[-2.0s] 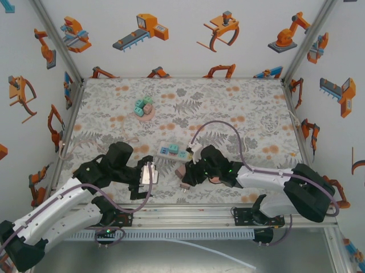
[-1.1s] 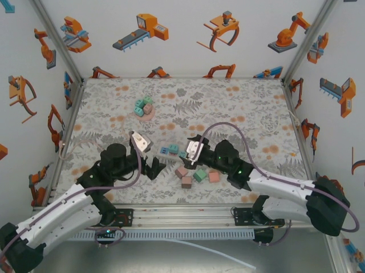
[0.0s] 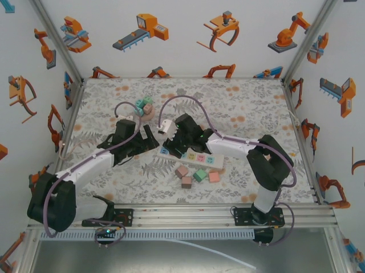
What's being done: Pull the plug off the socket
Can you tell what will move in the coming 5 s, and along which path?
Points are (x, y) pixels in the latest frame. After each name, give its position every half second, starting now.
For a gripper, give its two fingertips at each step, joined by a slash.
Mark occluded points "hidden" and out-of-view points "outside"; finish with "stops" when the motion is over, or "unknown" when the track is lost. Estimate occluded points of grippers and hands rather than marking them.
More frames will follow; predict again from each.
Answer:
teal plug: hidden hidden hidden (172, 144) (172, 137) (187, 148) (202, 177) (204, 190) (204, 187) stops
robot's left gripper: (139, 141)/(154, 136) (151, 143)/(160, 140) (155, 143)/(161, 140) (154, 142)/(160, 139) (150, 143)/(158, 139) (143, 125)/(157, 128) (155, 157)/(157, 180) (158, 166)/(155, 192) (159, 156)/(161, 180) (126, 110)/(145, 111) (114, 95)/(121, 88)
robot's right gripper: (164, 147)/(169, 138) (163, 146)/(166, 139) (163, 146)/(165, 140) (163, 144)/(165, 138) (160, 136)/(163, 130) (191, 128)/(195, 125) (202, 170)/(206, 168) (199, 174)/(204, 173) (201, 172)/(210, 171) (202, 137)/(214, 136) (187, 121)/(199, 123)

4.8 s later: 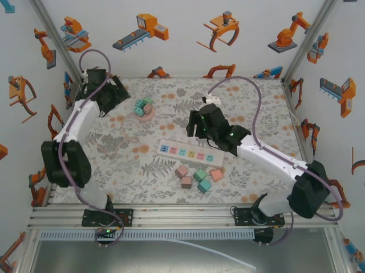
round pink socket: (145, 113) (148, 114) (158, 122) (165, 130) stops
green plug: (148, 101) (151, 103) (163, 113) (172, 123) stops
teal plug: (139, 111) (141, 112) (150, 119) (156, 126) stops
teal plug: (140, 104) (143, 104) (154, 113) (163, 121) stops
dusty pink plug: (148, 109) (149, 109) (158, 118) (165, 127) stops
robot's left gripper: (111, 98)/(123, 89) (123, 101)/(128, 96) (148, 108)/(154, 105) (156, 114)/(164, 111) (140, 94)/(153, 92) (138, 111)/(152, 111) (145, 108)/(159, 107) (151, 112)/(163, 111) stops
robot's right gripper: (190, 118)/(203, 119) (189, 123)/(201, 125) (190, 123)/(202, 125) (191, 121)/(204, 121) (172, 96)/(184, 96) (170, 110)/(179, 111) (168, 115)/(174, 115) stops

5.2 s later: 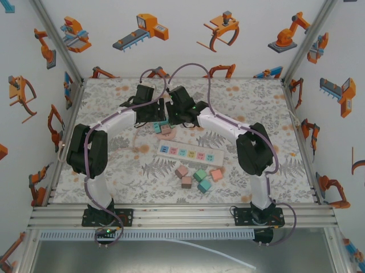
green plug: (172, 123) (172, 115) (195, 119) (196, 130) (181, 147) (167, 163) (165, 166) (167, 166) stops
robot's left gripper: (153, 111)/(164, 111) (152, 112)/(165, 112) (151, 103)/(165, 103) (158, 104)/(169, 116) (157, 135)/(162, 152) (150, 148)/(157, 164) (146, 150)/(154, 166) (143, 143)/(154, 159) (131, 123)/(149, 121) (135, 116)/(149, 111) (146, 120)/(159, 117)
robot's right gripper: (167, 112)/(173, 111) (169, 102)/(175, 101) (200, 97)/(206, 98) (205, 126)/(210, 127) (176, 147)/(181, 147) (162, 153)/(167, 153) (164, 153)/(170, 152) (167, 145)/(173, 143) (172, 97)/(181, 98) (176, 109)/(184, 111) (173, 118)/(180, 120)

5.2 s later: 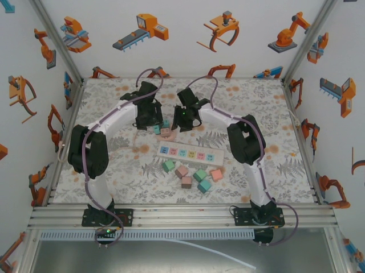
teal plug: (156, 129) (156, 129) (155, 128) (153, 122) (150, 116) (159, 148) (169, 181) stops
robot's left gripper: (147, 120)/(159, 118) (150, 121)/(158, 119) (153, 119)/(159, 118) (153, 114)/(159, 113) (144, 101)/(150, 100) (148, 137)/(153, 139) (167, 171)/(170, 173) (168, 173)/(172, 174) (166, 170)/(175, 173) (153, 134)/(165, 137) (130, 91)/(142, 88)
robot's right gripper: (174, 121)/(181, 123) (173, 122)/(179, 124) (173, 122)/(178, 123) (172, 122)/(178, 123) (173, 121)/(180, 123) (183, 110)/(191, 113) (188, 109)/(195, 112) (189, 112)/(196, 116) (189, 113)/(196, 116) (183, 104)/(190, 106) (168, 125)/(173, 114)

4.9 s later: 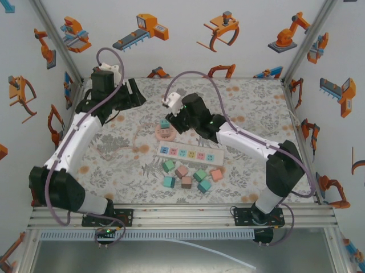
dusty pink plug: (165, 133) (165, 133) (165, 133) (165, 133) (166, 132) (166, 132) (167, 132) (170, 131) (181, 133) (189, 143) (192, 158)
robot's left gripper: (129, 93)/(142, 90) (146, 101)/(155, 98) (155, 112)/(162, 109) (156, 115)/(162, 114) (158, 116)/(164, 115) (159, 116)/(165, 115) (159, 116)/(165, 115) (162, 116)/(168, 115) (158, 115)/(168, 114) (163, 115)/(172, 121) (176, 159)/(176, 177)
robot's right gripper: (167, 118)/(174, 110) (167, 135)/(166, 121) (160, 136)/(158, 123) (159, 138)/(158, 129) (159, 135)/(159, 130) (159, 135)/(159, 129) (159, 134)/(159, 128) (160, 131)/(161, 125) (177, 122)/(181, 117) (189, 141)/(194, 140) (189, 158)/(194, 159)

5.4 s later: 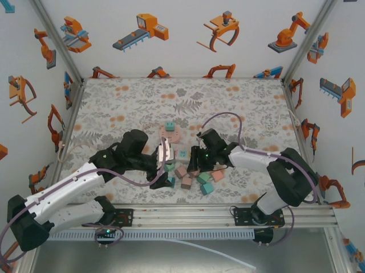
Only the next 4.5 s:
robot's left gripper: (176, 161)/(176, 180) (166, 147)/(175, 166) (142, 136)/(159, 135) (148, 133)/(161, 122) (150, 137)/(157, 127) (153, 139)/(158, 131) (153, 140)/(158, 133) (153, 139)/(157, 133) (153, 136)/(157, 131) (152, 135)/(156, 130)
robot's right gripper: (188, 161)/(196, 162) (195, 148)/(204, 148) (184, 130)/(192, 119) (163, 119)/(165, 105) (163, 125)/(164, 114) (162, 126)/(163, 119) (162, 126)/(162, 121) (161, 126)/(161, 121) stops

